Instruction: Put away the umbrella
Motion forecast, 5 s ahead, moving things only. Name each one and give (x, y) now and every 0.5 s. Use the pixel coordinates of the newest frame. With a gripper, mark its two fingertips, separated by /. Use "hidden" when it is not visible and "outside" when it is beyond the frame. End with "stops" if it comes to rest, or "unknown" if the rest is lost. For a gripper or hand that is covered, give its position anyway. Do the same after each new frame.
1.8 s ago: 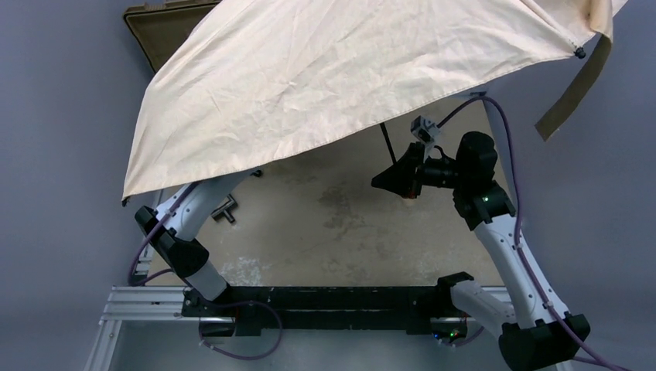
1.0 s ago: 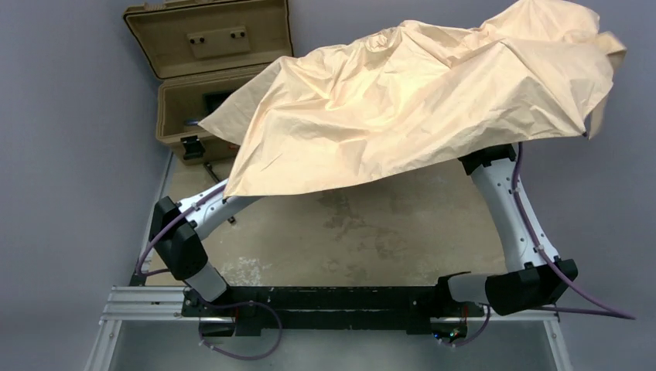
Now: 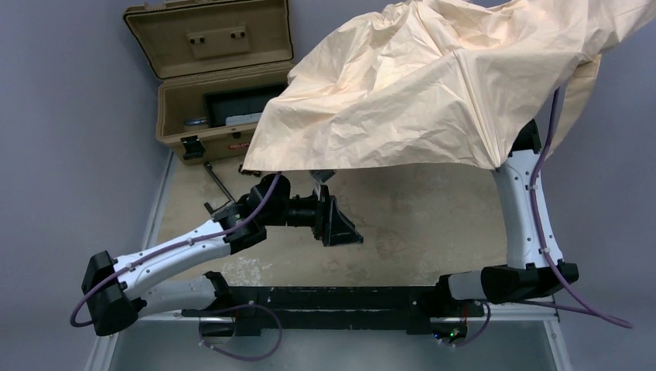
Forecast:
beige umbrella with black lining: (443, 87) (443, 104) (415, 134) (366, 160) (355, 187) (369, 192) (372, 194) (375, 198) (372, 203) (369, 198) (368, 197)
robot's left gripper: (356, 226)/(363, 237) (277, 251)/(277, 283) (263, 222)/(276, 255) (275, 225)/(290, 255) (283, 227)/(300, 253) (294, 220)/(313, 244) (298, 210)/(319, 228) (349, 212)/(361, 221) (365, 205)/(366, 205) (351, 189)/(353, 190) (334, 175)/(347, 178)
robot's right gripper: (396, 93)/(398, 91) (417, 94)/(419, 91) (436, 129)/(438, 126) (386, 191)/(387, 189) (394, 196)/(395, 194) (393, 209)/(394, 201) (408, 202)/(410, 187) (421, 200)/(426, 186) (420, 201)/(426, 189) (423, 193)/(429, 179) (379, 165)/(382, 158)

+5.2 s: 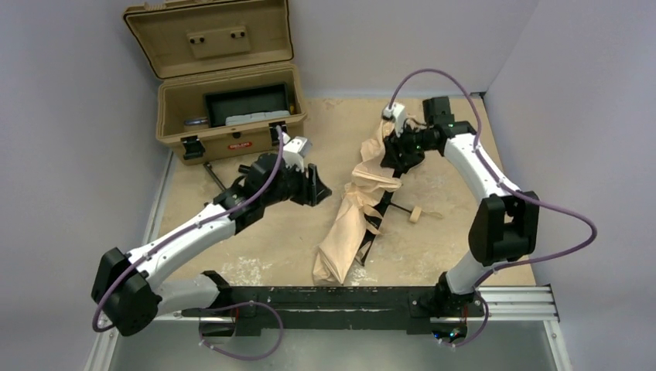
beige umbrella with black lining: (368, 197) (370, 197) (373, 201) (373, 203) (373, 204) (373, 204) (372, 204) (374, 177) (374, 145) (370, 137) (369, 138)
robot's left gripper: (319, 187)/(331, 191) (318, 252)/(325, 254) (324, 263)/(330, 264) (324, 249)/(333, 251) (284, 227)/(307, 232) (288, 230)/(312, 236) (292, 230)/(314, 235) (300, 227)/(321, 233) (318, 195)/(338, 205) (359, 167)/(375, 170) (357, 160)/(373, 156)
robot's right gripper: (382, 163)/(389, 152) (392, 108)/(403, 102) (393, 144)/(400, 140) (396, 129)/(411, 117) (411, 201)/(416, 182) (399, 221)/(403, 206) (396, 220)/(397, 217) (399, 174)/(400, 172) (404, 151)/(405, 149) (401, 135)/(402, 133) (399, 139)/(400, 136)

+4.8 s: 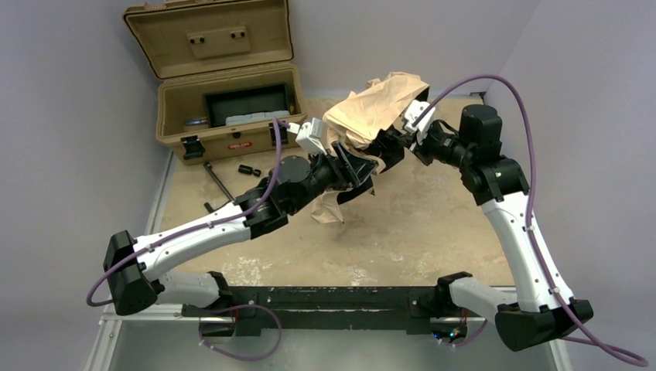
beige umbrella with black lining: (369, 138) (370, 137) (367, 142) (370, 138) (365, 146) (361, 152) (359, 157) (357, 162) (353, 165) (350, 171) (348, 180)
robot's left gripper: (361, 162)/(376, 160) (360, 160)/(370, 155) (369, 159)/(381, 154) (374, 162)/(375, 162) (339, 204)/(340, 204) (311, 221)/(312, 222) (292, 230)/(294, 231) (266, 218)/(282, 237) (282, 221)/(295, 238) (290, 222)/(301, 239) (290, 218)/(302, 235)
robot's right gripper: (400, 137)/(401, 135) (398, 141)/(399, 139) (397, 143)/(398, 141) (402, 138)/(403, 136) (401, 134)/(402, 132) (397, 147)/(398, 145) (397, 149)/(398, 147) (397, 149)/(397, 147) (392, 152)/(393, 149) (391, 154)/(391, 152) (390, 160)/(390, 157)

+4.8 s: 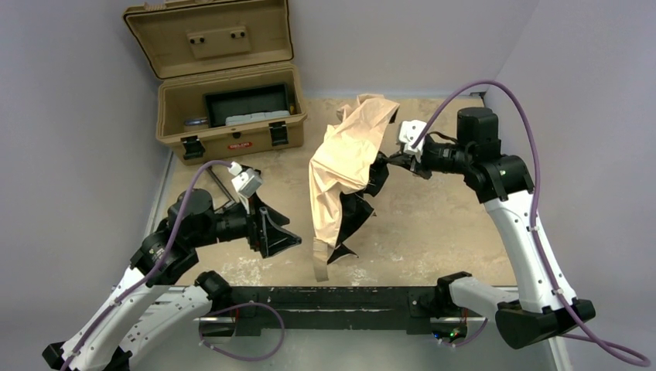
beige umbrella with black lining: (350, 174) (344, 193) (343, 210) (346, 216) (348, 215) (348, 213) (347, 207) (339, 195) (332, 188) (331, 179) (329, 171)
robot's left gripper: (291, 220)/(302, 237) (298, 202)/(311, 220) (302, 190)/(318, 204) (282, 211)/(298, 224) (278, 218)/(295, 229) (292, 225)/(312, 223) (314, 206)/(333, 202) (315, 197)/(332, 194) (328, 185)/(331, 185) stops
robot's right gripper: (390, 158)/(391, 156) (384, 175)/(384, 172) (374, 193)/(374, 191) (377, 212)/(376, 199) (379, 214)/(377, 200) (372, 215)/(372, 213) (369, 197)/(369, 195) (365, 179)/(365, 177) (360, 176)/(360, 174) (359, 180)/(360, 165) (357, 188)/(356, 174)

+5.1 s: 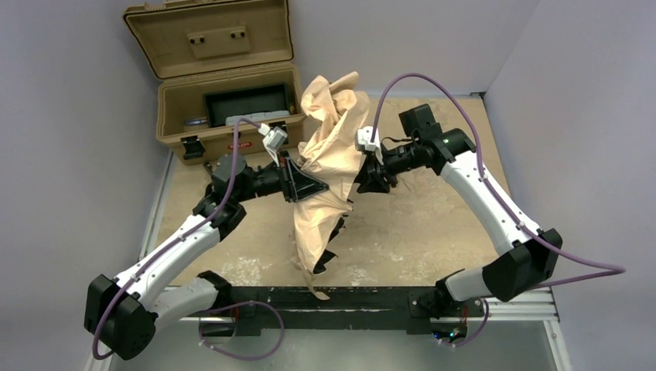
beige umbrella with black lining: (329, 168) (329, 156) (335, 130) (346, 110) (348, 111) (353, 106) (356, 120) (353, 144) (346, 162) (338, 171) (336, 195)
robot's left gripper: (326, 182)/(327, 184) (308, 168)/(321, 185) (266, 191)/(284, 219) (286, 220)/(297, 246) (306, 216)/(311, 236) (313, 237)/(313, 238) (309, 221)/(309, 222) (304, 202)/(305, 203) (299, 188)/(299, 189) (307, 188)/(307, 189) (305, 169)/(305, 170)
robot's right gripper: (358, 189)/(357, 178) (359, 171)/(359, 168) (366, 147)/(366, 145) (376, 131)/(377, 128) (379, 131)/(380, 128) (386, 124)/(387, 120) (387, 146)/(387, 143) (379, 180)/(379, 177) (374, 199)/(374, 196) (362, 216)/(361, 213) (363, 242)/(362, 240)

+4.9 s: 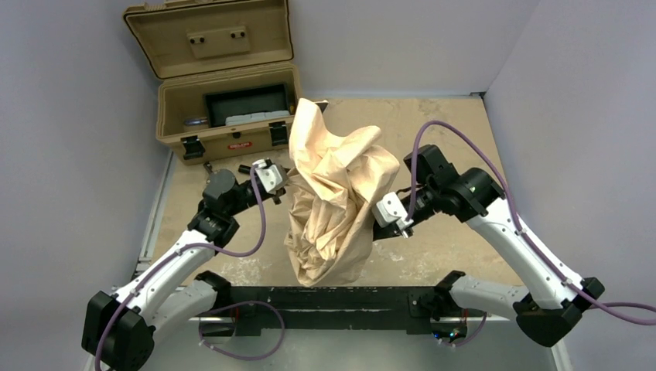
beige umbrella with black lining: (336, 195) (331, 201) (325, 207) (327, 205) (333, 198) (339, 191) stops
robot's left gripper: (305, 170)/(305, 171) (307, 160)/(308, 161) (311, 173)/(311, 174) (315, 177)/(316, 178) (316, 175)/(317, 176) (327, 157)/(328, 158) (334, 151)/(335, 151) (337, 153)/(338, 153) (335, 151)/(340, 153) (329, 109)/(343, 113) (315, 107)/(331, 111)
robot's right gripper: (363, 240)/(361, 238) (366, 259)/(364, 257) (362, 256)/(360, 254) (363, 246)/(362, 244) (367, 245)/(366, 244) (372, 231)/(372, 229) (378, 215)/(377, 214) (374, 219)/(373, 217) stops

